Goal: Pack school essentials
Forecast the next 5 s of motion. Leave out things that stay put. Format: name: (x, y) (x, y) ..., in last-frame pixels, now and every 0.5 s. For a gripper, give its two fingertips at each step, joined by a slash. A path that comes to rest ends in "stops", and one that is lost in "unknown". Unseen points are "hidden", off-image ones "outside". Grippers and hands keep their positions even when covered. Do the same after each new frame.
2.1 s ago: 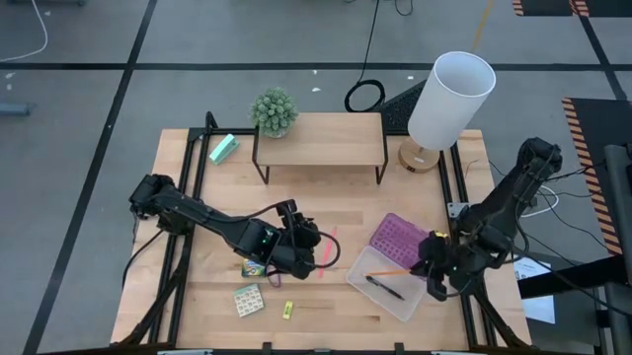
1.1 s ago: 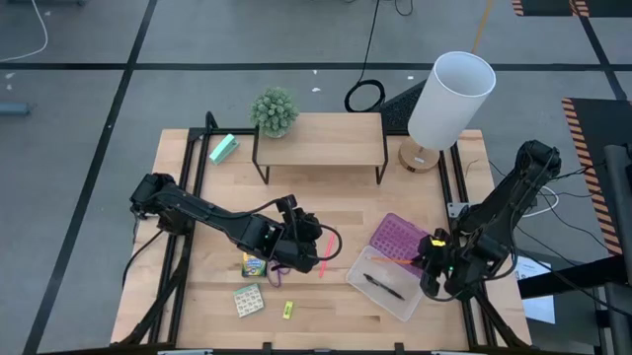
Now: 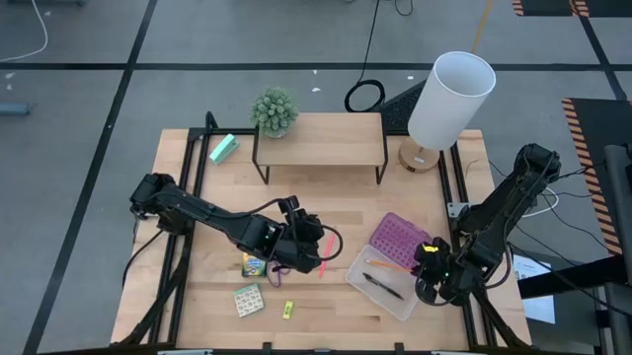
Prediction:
orange pen: (389, 265) (383, 274) (383, 279) stops
robot's left gripper: (318, 215)/(322, 228) (318, 215)/(323, 228) (319, 215)/(324, 228) (310, 230)/(316, 242) (314, 246)/(320, 258) (323, 254)/(328, 265) (323, 252)/(331, 265) (323, 254)/(331, 267) (325, 258)/(330, 266) (323, 259)/(326, 262) (322, 257)/(323, 258)
robot's right gripper: (411, 273)/(412, 271) (411, 281)/(412, 277) (409, 281)/(411, 272) (399, 262)/(400, 252) (395, 252)/(396, 241) (394, 250)/(395, 239) (394, 250)/(395, 239) (393, 251)/(395, 239) (391, 254)/(392, 243) stops

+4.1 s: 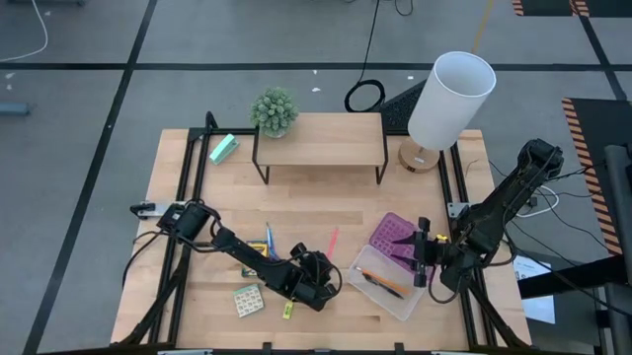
pink pen: (329, 252) (331, 252) (334, 252) (333, 252) (330, 249) (333, 246) (339, 241) (353, 243) (367, 246) (373, 248) (388, 258)
robot's left gripper: (325, 259)/(330, 265) (323, 259)/(325, 261) (322, 257)/(323, 258) (322, 256)/(324, 258) (321, 255)/(322, 257) (323, 253)/(324, 254) (328, 245)/(328, 246) (339, 244)/(339, 246) (350, 245)/(349, 246) (357, 246)/(356, 248) (372, 255)/(371, 256)
robot's right gripper: (391, 255)/(392, 243) (390, 255)/(391, 244) (390, 255)/(391, 244) (390, 255)/(391, 244) (390, 255)/(391, 244) (390, 255)/(391, 244) (391, 255)/(392, 244) (394, 254)/(394, 242) (390, 256)/(390, 244) (396, 247)/(396, 235) (401, 242)/(401, 229)

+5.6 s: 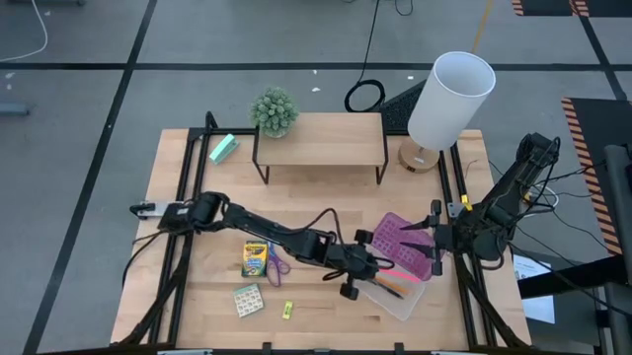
pink pen: (394, 273) (390, 277) (385, 281) (383, 281) stops
robot's left gripper: (379, 267)/(379, 269) (377, 272)/(376, 274) (373, 276)/(372, 278) (371, 275)/(370, 281) (372, 271)/(371, 278) (359, 260)/(358, 267) (316, 279)/(315, 287) (282, 285)/(279, 293) (276, 281)/(272, 293) (277, 280)/(273, 291) (274, 275)/(270, 286)

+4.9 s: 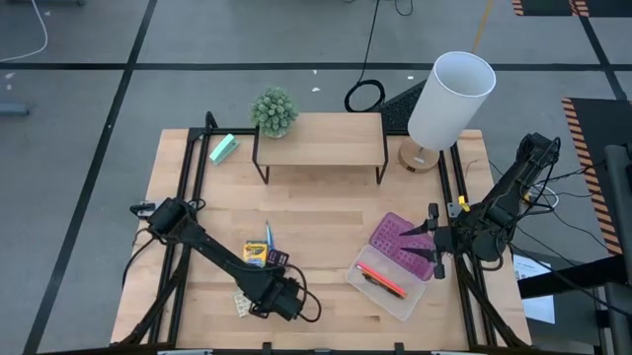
purple-handled scissors: (273, 256) (272, 256) (272, 255) (279, 250) (308, 243) (320, 243) (332, 244) (332, 245) (333, 249) (336, 251) (341, 251)
robot's left gripper: (276, 275)/(272, 285) (272, 275)/(269, 284) (277, 277)/(276, 279) (289, 268)/(288, 269) (314, 263)/(313, 265) (339, 260)/(338, 262) (340, 261)/(340, 263) (340, 263)/(340, 265) (340, 266)/(339, 268) stops
robot's right gripper: (401, 248)/(400, 235) (401, 248)/(400, 235) (401, 248)/(400, 235) (401, 248)/(400, 235) (399, 247)/(398, 235) (380, 253)/(380, 240) (359, 254)/(357, 238) (350, 252)/(348, 241) (349, 257)/(346, 245) (346, 260)/(343, 251) (346, 259)/(346, 258)

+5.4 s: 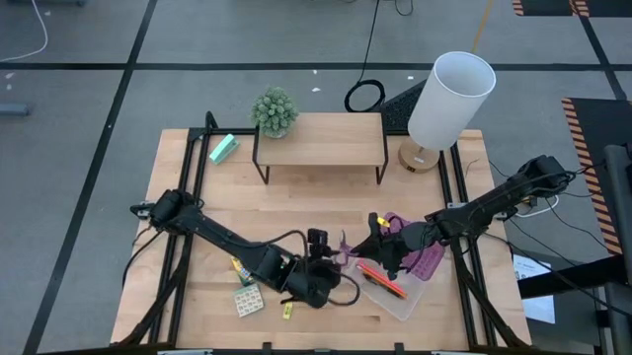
purple-handled scissors: (345, 251) (360, 249) (376, 248) (385, 248) (386, 248) (385, 246) (376, 239) (359, 228) (354, 232) (354, 229) (355, 223)
robot's left gripper: (340, 251)/(340, 264) (329, 237)/(334, 258) (350, 239)/(355, 258) (356, 234)/(362, 253) (360, 237)/(363, 247) (358, 241)/(358, 243) (340, 232)/(340, 232) (325, 223)/(325, 224) (317, 224)/(317, 224) (317, 211)/(317, 211) (319, 202)/(319, 202)
robot's right gripper: (351, 255)/(351, 254) (366, 247)/(365, 246) (386, 247)/(385, 246) (401, 247)/(401, 246) (405, 248)/(405, 246) (404, 248)/(404, 245) (393, 246)/(392, 227) (389, 228)/(393, 208) (393, 234)/(394, 214) (384, 245)/(384, 228) (370, 232)/(372, 218)

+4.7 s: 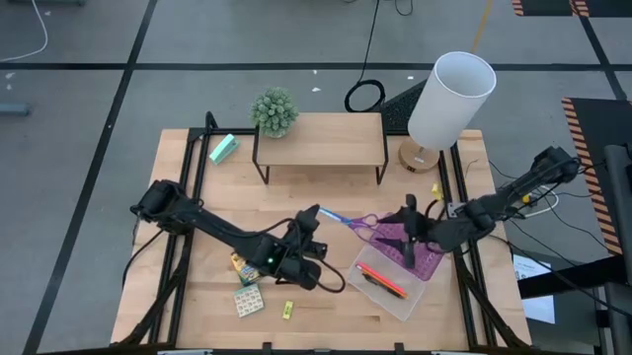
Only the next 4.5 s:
purple-handled scissors: (354, 224) (356, 223) (357, 221) (360, 224) (365, 228) (373, 240) (383, 264) (388, 281) (387, 287) (384, 285)
robot's left gripper: (319, 205)/(319, 205) (320, 203)/(320, 203) (322, 204)/(322, 204) (324, 204)/(324, 205) (327, 209)/(326, 218) (312, 204)/(316, 218) (309, 208)/(315, 223) stops
robot's right gripper: (376, 238)/(377, 223) (367, 230)/(369, 217) (364, 226)/(365, 219) (365, 225)/(365, 220) (369, 229)/(369, 223) (384, 247)/(385, 242) (397, 271)/(397, 266) (406, 290)/(406, 285) (406, 294)/(406, 289) (399, 291)/(399, 286)

